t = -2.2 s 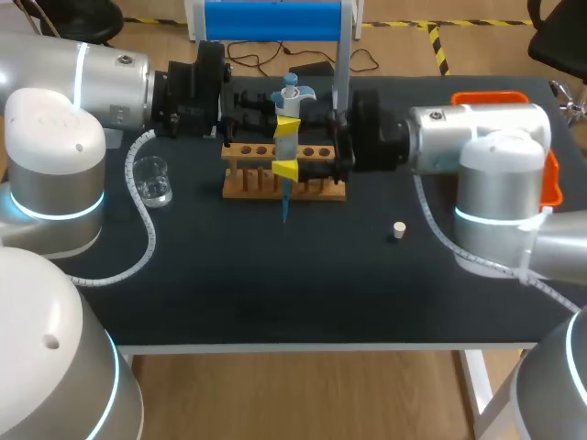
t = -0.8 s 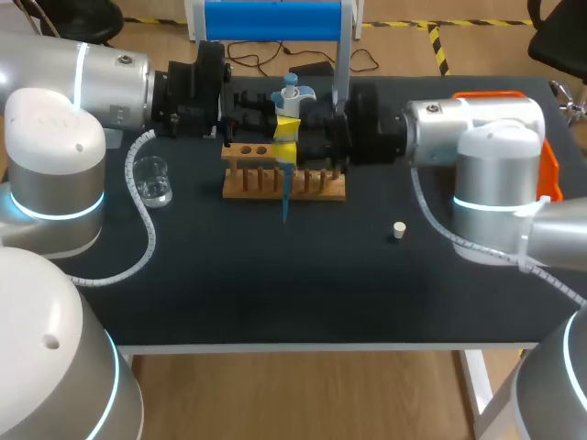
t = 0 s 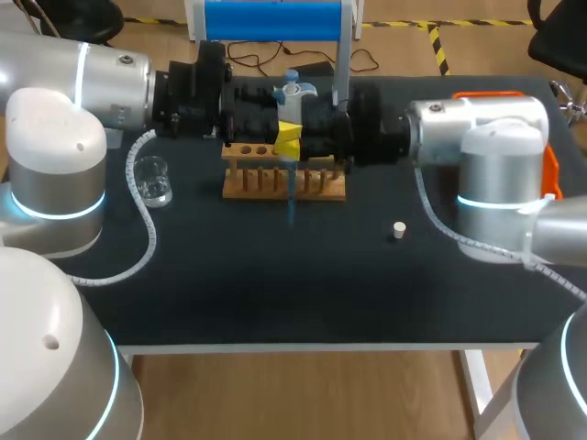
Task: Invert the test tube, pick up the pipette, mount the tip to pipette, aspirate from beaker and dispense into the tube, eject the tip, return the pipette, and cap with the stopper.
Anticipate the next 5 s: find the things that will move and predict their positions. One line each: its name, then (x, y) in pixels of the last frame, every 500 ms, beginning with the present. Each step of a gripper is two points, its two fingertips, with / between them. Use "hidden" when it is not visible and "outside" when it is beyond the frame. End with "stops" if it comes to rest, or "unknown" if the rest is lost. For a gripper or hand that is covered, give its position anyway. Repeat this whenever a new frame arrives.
white and blue pipette: (290, 128) (328, 117) (402, 94) (466, 80) (513, 77) (542, 77) (543, 81) stops
clear pipette tip: (292, 214) (329, 201) (394, 181) (449, 166) (488, 158) (512, 154) stops
robot's left gripper: (297, 105)/(301, 127) (296, 97)/(302, 135) (296, 97)/(302, 135) (296, 97)/(302, 135) (296, 97)/(302, 135) (296, 97)/(302, 135) (296, 97)/(302, 135) (296, 97)/(302, 135) (296, 97)/(302, 135) (305, 86)/(313, 124) (373, 45)/(392, 76)
robot's right gripper: (271, 145)/(270, 135) (311, 134)/(309, 124) (380, 109)/(378, 100) (459, 92)/(457, 83) (506, 89)/(503, 80) (522, 92)/(518, 83) (523, 96)/(518, 87) stops

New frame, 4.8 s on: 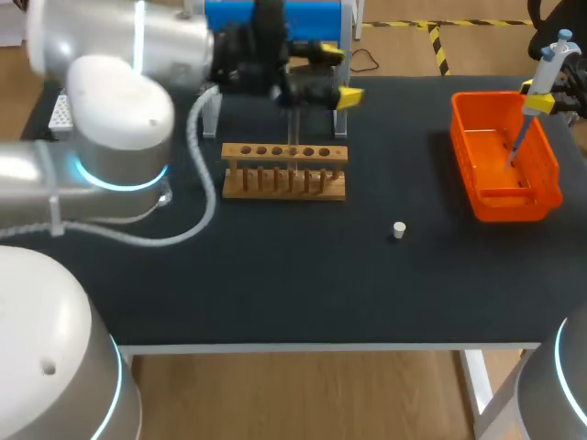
robot's left gripper: (344, 59)/(359, 93) (415, 39)/(438, 67) (467, 37)/(490, 64) (481, 49)/(487, 55) (485, 53)/(485, 53) (513, 37)/(513, 37) (529, 38)/(529, 38) (538, 38)/(538, 38) (550, 33)/(550, 33) (554, 37)/(554, 37) (551, 41)/(551, 41)

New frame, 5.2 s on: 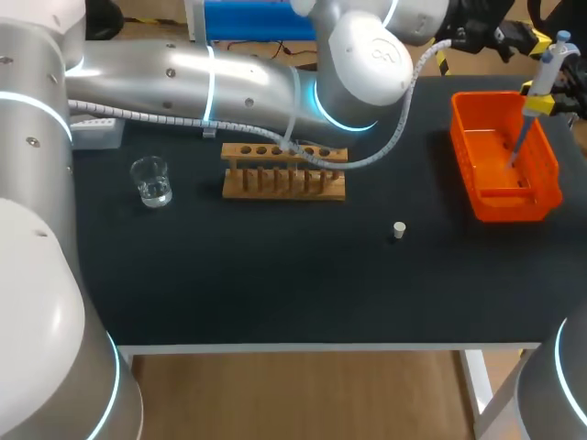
robot's left gripper: (550, 42)/(550, 42) (546, 48)/(546, 48) (548, 40)/(548, 40) (539, 26)/(546, 38) (485, 27)/(505, 62) (427, 66)/(443, 102) (371, 96)/(382, 132) (339, 107)/(347, 143) (329, 111)/(341, 148) (326, 106)/(338, 142) (320, 107)/(333, 142)

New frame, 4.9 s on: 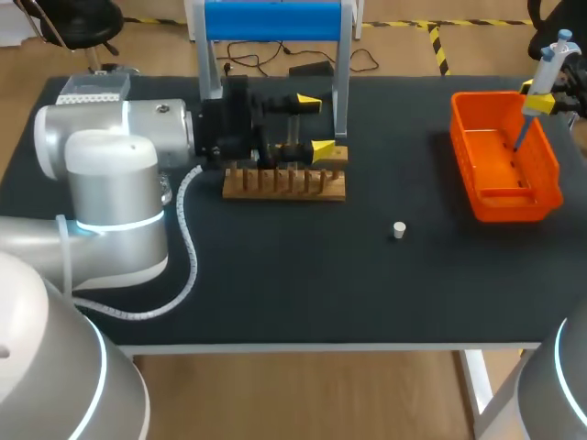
white and blue pipette: (543, 83) (543, 83) (543, 83) (543, 83) (518, 85) (478, 87) (434, 96) (387, 115) (340, 134) (313, 139) (305, 139)
robot's left gripper: (322, 106)/(334, 142) (310, 111)/(323, 146) (306, 112)/(319, 148) stops
robot's right gripper: (523, 99)/(518, 91) (523, 99)/(518, 91) (523, 99)/(518, 91) (523, 99)/(518, 91) (516, 97)/(512, 87) (466, 102)/(461, 92) (404, 119)/(401, 108) (349, 150)/(345, 139) (313, 163)/(309, 153) (292, 157)/(289, 147) (284, 156)/(282, 145)

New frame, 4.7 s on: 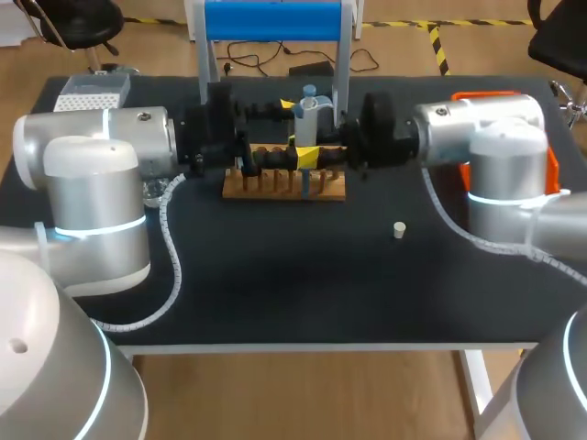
white and blue pipette: (307, 137) (304, 139) (304, 141) (304, 141) (304, 141) (304, 141) (304, 141) (304, 141) (304, 141) (298, 139) (255, 121)
robot's left gripper: (306, 112)/(318, 148) (306, 112)/(318, 147) (309, 123)/(313, 133) (310, 124)/(314, 134) (310, 124)/(314, 134) (310, 124)/(314, 134) (310, 124)/(314, 134) (310, 124)/(314, 134) (310, 124)/(313, 134) (310, 124)/(313, 134) (270, 110)/(275, 119)
robot's right gripper: (288, 155)/(285, 145) (284, 156)/(282, 145) (283, 157)/(282, 147) (285, 162)/(282, 140) (334, 146)/(327, 110) (371, 88)/(370, 57) (338, 46)/(344, 17) (319, 38)/(328, 11) stops

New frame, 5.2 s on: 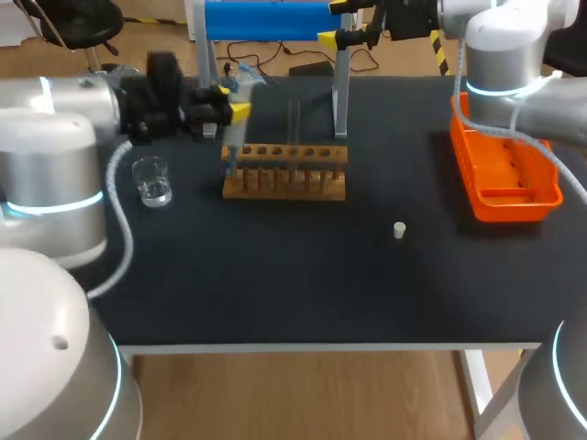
white and blue pipette: (238, 114) (187, 89) (182, 60) (199, 41) hidden hidden hidden hidden hidden hidden hidden
robot's left gripper: (242, 96)/(247, 105) (190, 66)/(197, 71) (183, 37)/(192, 41) (200, 16)/(209, 19) (204, 7)/(214, 9) (217, 14)/(228, 15) (215, 11)/(227, 12) (217, 13)/(229, 14) (219, 21)/(231, 22) (210, 21)/(242, 21) (214, 7)/(257, 9)

